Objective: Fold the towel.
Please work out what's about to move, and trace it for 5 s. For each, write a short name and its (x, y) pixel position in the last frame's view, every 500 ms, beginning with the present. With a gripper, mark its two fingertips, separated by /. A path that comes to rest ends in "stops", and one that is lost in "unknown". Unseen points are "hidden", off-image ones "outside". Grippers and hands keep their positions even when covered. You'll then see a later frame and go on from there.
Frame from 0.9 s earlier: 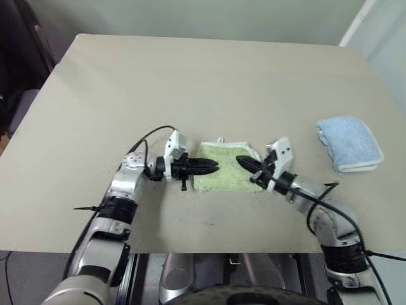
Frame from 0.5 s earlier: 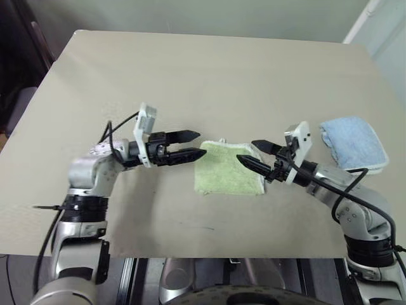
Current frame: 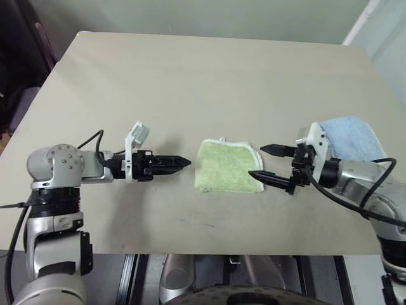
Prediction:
green towel: (228, 166) (233, 166) (241, 168) (250, 168) (251, 167) (233, 148) (167, 96) (96, 79) (79, 108) (82, 111) (81, 112)
left gripper: (191, 163)/(183, 168) (210, 159)/(200, 171) (228, 165)/(219, 177) (241, 169)/(233, 179) (237, 171)/(235, 174) (220, 150)/(217, 154) (162, 96)/(160, 101) (97, 81)/(97, 86) (79, 116)/(81, 121) (92, 119)/(92, 131) (101, 118)/(99, 139)
right gripper: (259, 149)/(248, 172) (261, 161)/(253, 188) (258, 161)/(249, 188) (253, 162)/(243, 189) (258, 160)/(247, 187) (268, 151)/(256, 179) (267, 146)/(253, 172) (267, 147)/(253, 171) (265, 155)/(252, 181) (266, 153)/(253, 179) (266, 151)/(253, 177)

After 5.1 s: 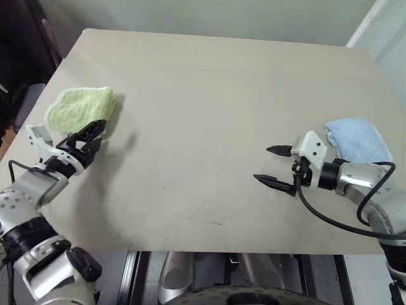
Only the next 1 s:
left gripper: (105, 120)/(101, 139) (151, 119)/(154, 144) (197, 118)/(206, 149)
right gripper: (266, 149)/(253, 175) (276, 137)/(260, 161) (286, 125)/(266, 147)

